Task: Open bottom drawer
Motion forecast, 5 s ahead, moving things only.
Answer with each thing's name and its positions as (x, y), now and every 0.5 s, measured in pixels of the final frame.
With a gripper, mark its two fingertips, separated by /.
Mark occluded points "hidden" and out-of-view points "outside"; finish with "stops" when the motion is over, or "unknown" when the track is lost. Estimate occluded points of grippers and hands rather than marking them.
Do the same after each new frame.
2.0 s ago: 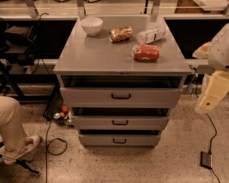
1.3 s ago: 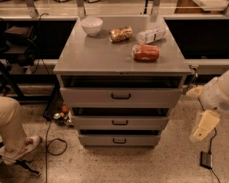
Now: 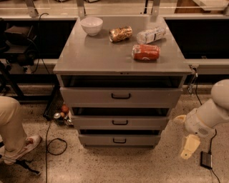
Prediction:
robot gripper: (174, 120)/(184, 158) (163, 131)/(173, 166) (155, 144)/(163, 176) (149, 149)/(156, 180) (149, 149)/(155, 179) (151, 146)/(155, 175) (150, 144)/(155, 173) (149, 142)/(154, 171) (145, 139)/(151, 169) (142, 137)/(147, 167) (139, 137)/(144, 166)

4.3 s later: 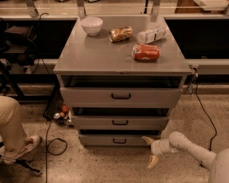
robot gripper: (142, 137)/(148, 168) (140, 137)/(145, 166) (137, 136)/(142, 165) (138, 134)/(143, 162) (139, 131)/(143, 158) (137, 131)/(141, 155) (136, 133)/(137, 149) (136, 134)/(137, 144) stops

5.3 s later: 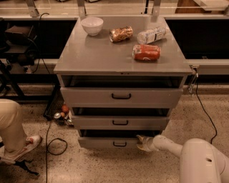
robot gripper: (137, 136)/(137, 145) (138, 137)/(138, 146) (138, 137)/(138, 147) (138, 137)/(138, 147) (138, 135)/(140, 153) (138, 132)/(142, 160) (137, 131)/(140, 158) (137, 131)/(139, 156) (137, 135)/(137, 151) (139, 137)/(138, 148) (141, 141)/(141, 148)

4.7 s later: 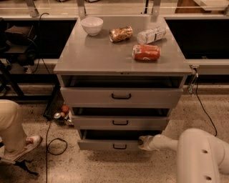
robot gripper: (140, 138)/(139, 147) (141, 142)/(141, 149) (142, 143)/(141, 150) (142, 145)/(142, 153) (142, 146)/(142, 154) (142, 146)/(142, 154) (142, 146)/(142, 154) (142, 146)/(142, 154) (142, 146)/(142, 154) (143, 146)/(142, 158) (143, 144)/(142, 167)

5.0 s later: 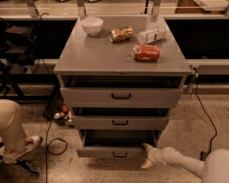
robot gripper: (143, 144)/(142, 167) (139, 138)/(140, 166) (136, 135)/(138, 164) (140, 135)/(139, 159) (142, 141)/(141, 155) (144, 145)/(143, 155) (146, 146)/(145, 156) stops

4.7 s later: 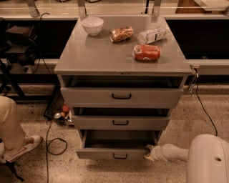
gray bottom drawer with black handle: (120, 145) (120, 145) (120, 145) (120, 145) (120, 145) (120, 146) (120, 149) (120, 152) stops
robot gripper: (146, 146)/(145, 156) (146, 146)/(145, 156) (148, 145)/(144, 164) (148, 142)/(144, 168) (145, 142)/(142, 168) (142, 144)/(141, 165) (143, 152)/(142, 167) (144, 160)/(143, 170) stops

